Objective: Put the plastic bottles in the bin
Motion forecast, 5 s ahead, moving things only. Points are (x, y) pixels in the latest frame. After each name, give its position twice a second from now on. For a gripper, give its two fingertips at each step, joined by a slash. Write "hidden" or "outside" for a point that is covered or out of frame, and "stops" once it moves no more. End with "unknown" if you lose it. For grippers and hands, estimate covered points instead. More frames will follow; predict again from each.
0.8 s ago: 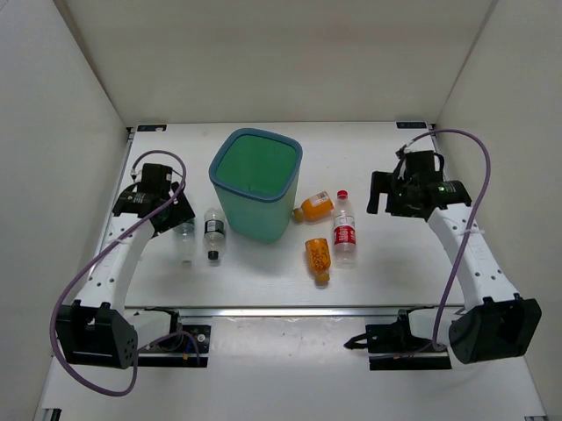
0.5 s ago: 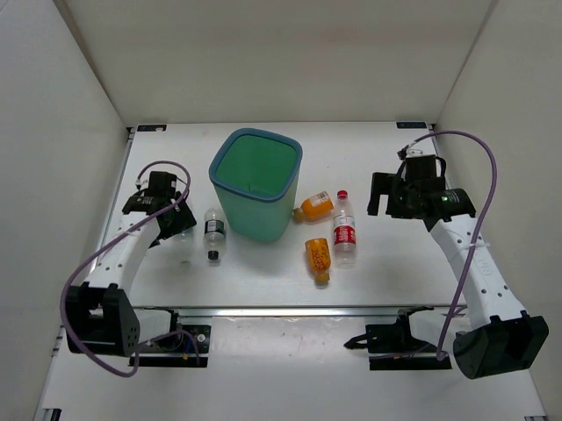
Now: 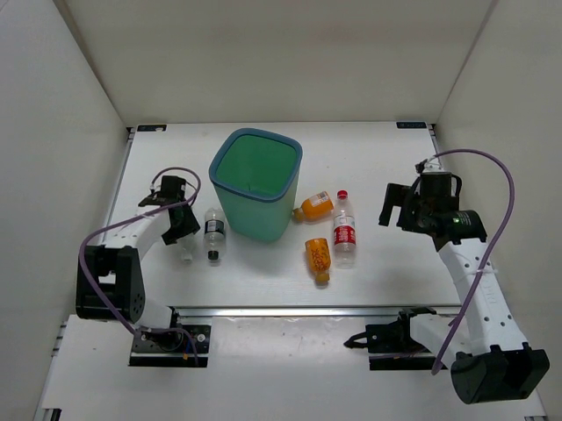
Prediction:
clear bottle with green label: (184, 233) (180, 137) (241, 114) (255, 174) (256, 193) (256, 199) (256, 199) hidden hidden hidden hidden
clear bottle with black label: (214, 232) (214, 232) (214, 232) (214, 232) (214, 232) (214, 232) (214, 232) (214, 232) (212, 230) (179, 167) (237, 149)
clear bottle with red cap and label: (344, 230) (344, 230) (344, 230) (344, 230) (353, 229) (335, 173) (286, 123) (270, 175) stops
robot's left gripper: (176, 240)/(192, 232) (165, 177)/(178, 170) (230, 133)/(246, 130) (224, 141)/(255, 139) (161, 213)/(191, 200) (175, 240)/(202, 226) (186, 247)/(211, 234) (194, 246)/(219, 234) (204, 251)/(225, 241) (178, 197)/(190, 191) (240, 153)/(252, 151)
robot's right gripper: (381, 217)/(416, 223) (363, 226)/(396, 229) (357, 218)/(388, 221) (346, 218)/(376, 220) (342, 231)/(363, 233) (348, 183)/(367, 183) (268, 122)/(285, 112) (246, 150)/(272, 129) (336, 151)/(369, 141) (338, 215)/(370, 210) (339, 224)/(369, 220)

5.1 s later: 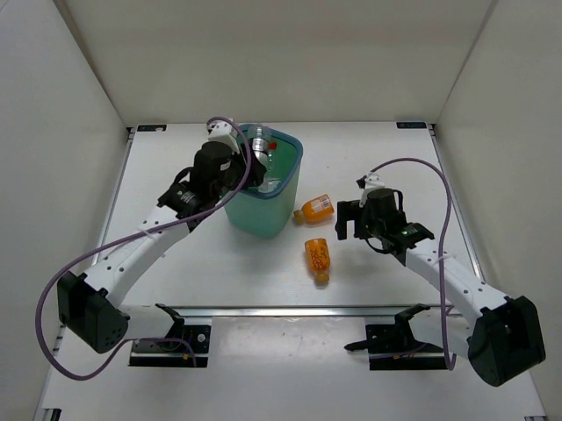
clear bottle with black label: (259, 151) (262, 192) (262, 192) hidden hidden hidden hidden hidden hidden hidden hidden
orange juice bottle: (318, 259) (317, 255) (309, 220) (265, 168) (247, 178) (261, 174) stops
orange juice bottle with white label: (314, 210) (314, 211) (314, 212) (313, 212) (314, 212) (314, 210) (314, 211) (313, 215) (322, 187) (309, 132) (252, 162)
robot's left gripper: (246, 169)/(265, 167) (209, 167)/(238, 161) (172, 247)/(198, 231) (184, 259)/(208, 243) (185, 253)/(210, 239) (174, 231)/(201, 218) (161, 211)/(189, 196) (139, 205)/(168, 187) (143, 211)/(172, 193) (150, 218)/(178, 202) (149, 223)/(178, 206)
robot's right gripper: (336, 227)/(366, 222) (303, 238)/(330, 226) (309, 234)/(325, 228) (246, 141)/(265, 125) (243, 149)/(273, 126) (334, 177)/(366, 181) (316, 196)/(343, 209) (316, 204)/(331, 213) (335, 172)/(351, 183) (301, 105)/(320, 109) (258, 137)/(291, 134)

